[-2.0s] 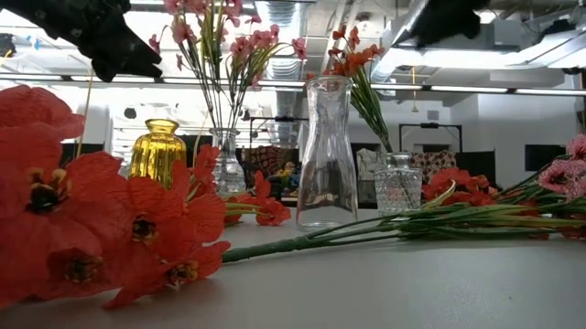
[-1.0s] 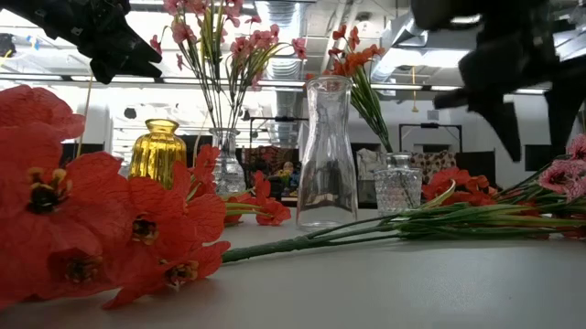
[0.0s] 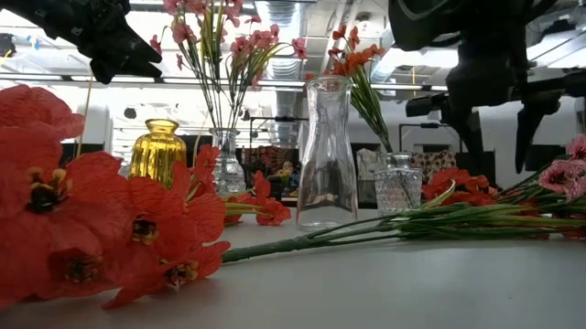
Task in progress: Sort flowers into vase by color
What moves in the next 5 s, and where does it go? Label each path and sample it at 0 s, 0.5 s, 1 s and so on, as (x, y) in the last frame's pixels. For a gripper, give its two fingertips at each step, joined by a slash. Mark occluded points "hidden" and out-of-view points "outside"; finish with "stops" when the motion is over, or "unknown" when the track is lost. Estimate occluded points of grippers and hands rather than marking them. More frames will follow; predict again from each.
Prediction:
pink flower bunch: (554, 188) (554, 188) (553, 190) (537, 191) (520, 170) (481, 71) (427, 18) hidden hidden (247, 6) (247, 12)
red flower bunch with long leaves: (426, 225) (426, 225) (423, 225) (407, 224) (387, 223) (368, 216) stops
robot's left gripper: (160, 73)/(161, 62) (160, 74)/(160, 63) (159, 76)/(159, 66) (159, 76)/(159, 66) (159, 76)/(159, 65) (159, 75)/(160, 64) (164, 65)/(164, 52) (175, 46)/(172, 30) (182, 61)/(179, 47) stops
robot's right gripper: (518, 166)/(480, 165) (535, 174)/(492, 175) (539, 190)/(497, 190) (525, 194)/(517, 194) (519, 178)/(511, 177) (511, 97)/(505, 99) (446, 2)/(442, 5) outside outside outside (267, 3)/(268, 5)

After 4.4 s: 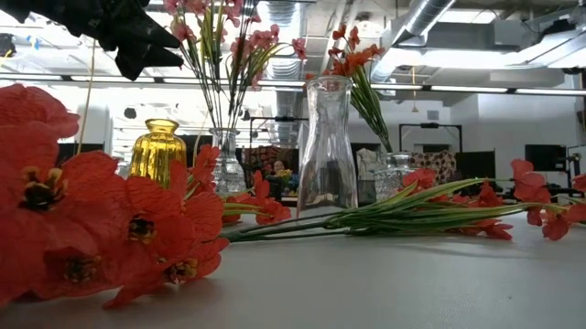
pink flower bunch: (247, 5) (247, 11) (246, 16) (246, 18) (248, 27) (249, 37) (251, 48) (255, 49) (253, 56) (242, 67) (240, 69)
robot's left gripper: (182, 61)/(179, 48) (182, 61)/(179, 48) (182, 62)/(179, 48) (182, 61)/(179, 48) (182, 61)/(179, 48) (182, 61)/(179, 47) (181, 61)/(179, 47) (181, 61)/(179, 46) (181, 61)/(179, 46) (187, 55)/(183, 38) (238, 37)/(238, 20)
robot's right gripper: outside outside/(267, 1) outside outside (266, 5)/(268, 7) (267, 9)/(269, 12) (268, 16)/(276, 30) outside/(301, 16) (268, 24)/(278, 41) (260, 39)/(271, 54) (261, 37)/(272, 53)

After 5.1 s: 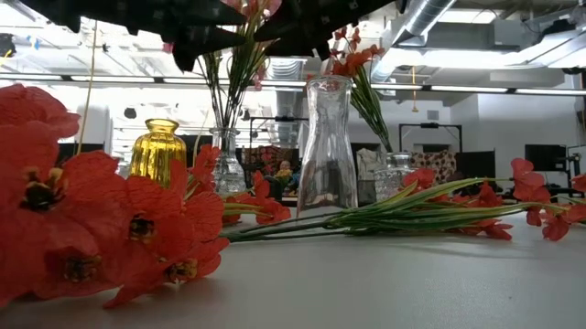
pink flower bunch: (240, 69) (242, 71) (246, 73) (251, 76) stops
orange flower bunch: (575, 206) (575, 206) (575, 206) (575, 206) (575, 206) (575, 206) (575, 206) (575, 206) (571, 203) (546, 190) (490, 93)
robot's left gripper: (243, 40)/(245, 25) (242, 50)/(248, 39) (237, 36)/(243, 25) (227, 23)/(228, 9) (226, 24)/(227, 10) (224, 37)/(224, 24) stops
robot's right gripper: (261, 37)/(272, 53) (276, 37)/(283, 52) outside/(325, 17) (416, 2)/(408, 30) (523, 70)/(549, 76) (574, 119)/outside outside outside outside (577, 215)/(584, 217) (477, 103)/(481, 107)

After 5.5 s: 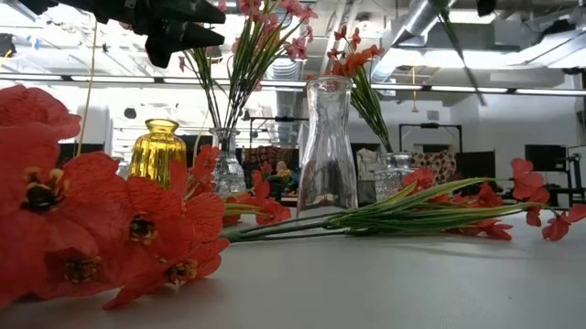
orange flower bunch: (441, 11) (408, 21) (399, 45) (390, 69) (385, 78) (382, 84) (380, 90) (381, 90) (381, 90) (379, 90) (373, 90)
robot's right gripper: outside outside/(396, 1) (392, 34)/(393, 37) (382, 62)/(384, 64) (380, 68)/(382, 70) (381, 85)/(387, 93) (399, 109)/(406, 113) (415, 139)/(431, 143) (408, 183)/(427, 190) (406, 209)/(425, 215) (417, 210)/(429, 213)

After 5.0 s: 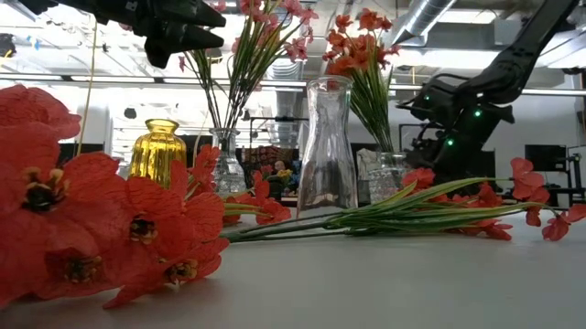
single flower with broad green leaves: hidden hidden (441, 172) (438, 103) (448, 23) hidden (365, 5) (346, 7) (338, 16) (331, 37) (330, 90)
robot's right gripper: (417, 210)/(429, 213) (440, 210)/(442, 211) (442, 182)/(444, 183) (428, 105)/(429, 107) outside outside outside outside outside outside outside/(334, 5)

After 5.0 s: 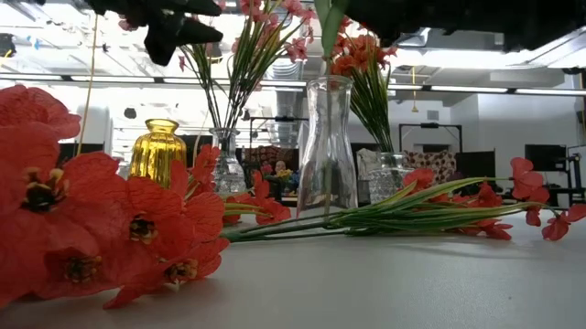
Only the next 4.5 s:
red poppy bunch: (90, 209) (90, 209) (90, 209) (90, 209) (90, 209) (88, 213) (116, 201) (190, 150) (173, 88) (155, 26)
robot's left gripper: (221, 37)/(221, 18) (184, 17)/outside (123, 86)/(103, 50) (109, 157)/(58, 134) (85, 213)/(11, 209) (81, 241)/(2, 247) (75, 236)/(71, 236) (140, 150)/(139, 150) outside outside
robot's right gripper: outside/(334, 5) outside/(375, 12) outside/(383, 15) outside/(383, 15) (396, 6)/(384, 21) stops

